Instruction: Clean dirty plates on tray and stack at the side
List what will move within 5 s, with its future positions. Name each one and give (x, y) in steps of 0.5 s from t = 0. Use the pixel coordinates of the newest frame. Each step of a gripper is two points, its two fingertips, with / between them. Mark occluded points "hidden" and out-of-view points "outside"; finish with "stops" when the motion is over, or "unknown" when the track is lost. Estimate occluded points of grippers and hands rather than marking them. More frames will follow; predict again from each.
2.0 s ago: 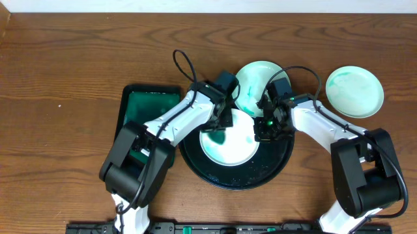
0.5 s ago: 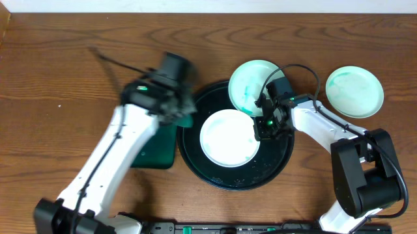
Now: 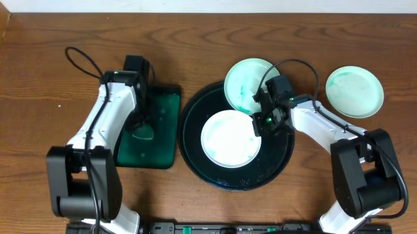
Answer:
white plate: (231, 138) (214, 129) (181, 113) (147, 98) (143, 90) (141, 92) (146, 91) (150, 89) (150, 90) (192, 71) (299, 78)
robot's left gripper: (141, 123)/(144, 122) (118, 114)/(137, 103) (101, 117)/(125, 102) stops
robot's right gripper: (256, 129)/(256, 129) (255, 109)/(255, 109) (193, 70)/(193, 70) (168, 80)/(168, 80) (167, 75)/(167, 75) (163, 78)/(163, 78) (164, 77)/(164, 77) (172, 74)/(172, 74) (170, 74)/(170, 74) (219, 60)/(219, 60) (338, 79)/(338, 79)

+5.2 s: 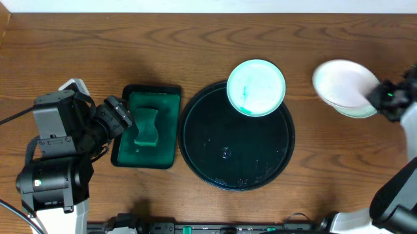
white plate: (347, 84) (357, 96) (355, 92) stops
mint green plate: (256, 88) (256, 88) (256, 88) (259, 81) (255, 75) (246, 69) (239, 65) (252, 58) (259, 59) (265, 61) (269, 67)
robot's right gripper: (377, 100)/(377, 100) (370, 95)/(380, 104) (283, 66)/(301, 63) (273, 81)/(286, 77) (277, 79)/(295, 76) (281, 84)/(291, 88) (274, 64)/(287, 67) (254, 75)/(263, 74) (262, 75)/(274, 76) (287, 70)/(300, 76) (288, 78)/(288, 78)

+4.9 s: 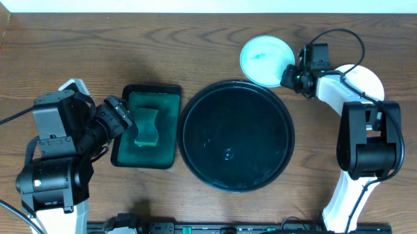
mint green plate: (267, 61) (276, 90) (281, 87) (281, 87) (272, 96) (267, 101) (263, 105) (244, 121) (240, 125) stops
robot's left gripper: (101, 117)/(126, 101) (101, 117)/(126, 101) (101, 117)/(126, 101) (101, 117)/(126, 101) (101, 117)/(126, 101) (101, 117)/(126, 101) (101, 117)/(126, 101) (101, 117)/(126, 101) (107, 123)/(129, 110) (134, 127)/(147, 123) (144, 123)/(145, 123)
robot's right gripper: (286, 79)/(286, 79) (295, 65)/(295, 65) (302, 85)/(316, 89) (298, 98)/(309, 102) (295, 95)/(295, 95) (281, 90)/(294, 90) (288, 100)/(288, 100) (264, 115)/(267, 114) (260, 105)/(268, 103) (258, 113)/(265, 111) (263, 111)/(270, 111)

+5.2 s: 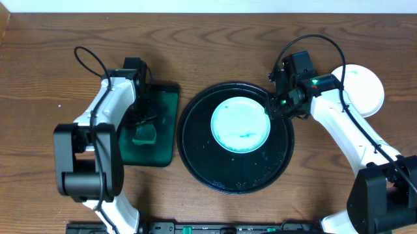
green sponge: (145, 128) (143, 127) (141, 127) (141, 127) (141, 129) (141, 129) (137, 124) (167, 124) (198, 125) (222, 124) (225, 122)
robot's left gripper: (137, 126)/(149, 123) (141, 125)/(142, 125) (134, 110)/(135, 110) (131, 118)/(144, 114) (141, 123)/(142, 123) (138, 126)/(144, 124) (135, 116)/(137, 115) (142, 105)/(144, 105) (194, 96)/(196, 96) (222, 118)/(224, 118) (226, 117)/(228, 117)
robot's right gripper: (265, 111)/(273, 110) (267, 111)/(275, 111) (272, 106)/(281, 106) (271, 107)/(281, 107) (268, 116)/(279, 115) (267, 116)/(278, 116) (267, 109)/(278, 108) (266, 121)/(266, 121) (260, 124)/(260, 124) stops

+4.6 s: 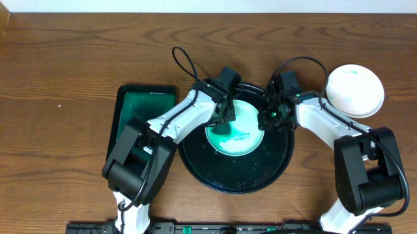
green sponge: (222, 124) (225, 122) (240, 135) (225, 131) (218, 127) (217, 128) (216, 129) (205, 126) (158, 115) (143, 128) (143, 127)
robot's left gripper: (219, 118)/(221, 118) (231, 117)/(232, 117) (249, 135)/(250, 135) (219, 131)/(221, 131) (220, 119)/(221, 119) (248, 128)/(249, 127) (236, 137)/(237, 137) (205, 124)/(207, 123) (145, 102)/(147, 101) (133, 125)/(146, 119) (116, 113)/(140, 100)
robot's right gripper: (261, 124)/(261, 124) (261, 125)/(261, 125) (261, 125)/(261, 125) (261, 125)/(261, 125) (260, 125)/(260, 125) (260, 125)/(260, 125) (260, 125)/(260, 125) (260, 125)/(260, 125) (260, 124)/(260, 124) (259, 121)/(259, 121) (256, 117)/(256, 117)

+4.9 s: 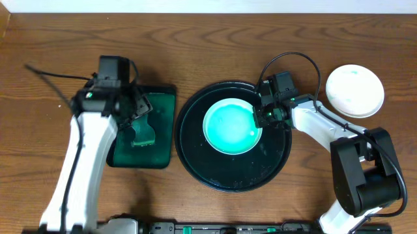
mint green plate: (232, 126) (225, 120) (221, 105) (167, 90) (149, 81) (147, 78) (146, 76) (145, 74) (145, 69) (169, 64) (196, 60)
robot's left gripper: (120, 115)/(143, 103) (112, 112)/(137, 98) stops
robot's right gripper: (256, 117)/(256, 117) (248, 105)/(248, 105) (243, 89)/(243, 89) (186, 68)/(186, 68) (171, 62)/(171, 62) (171, 63)/(171, 63) (171, 59)/(171, 59) (166, 60)/(166, 60) (166, 55)/(166, 55) (169, 56)/(169, 56) (236, 51)/(236, 51)

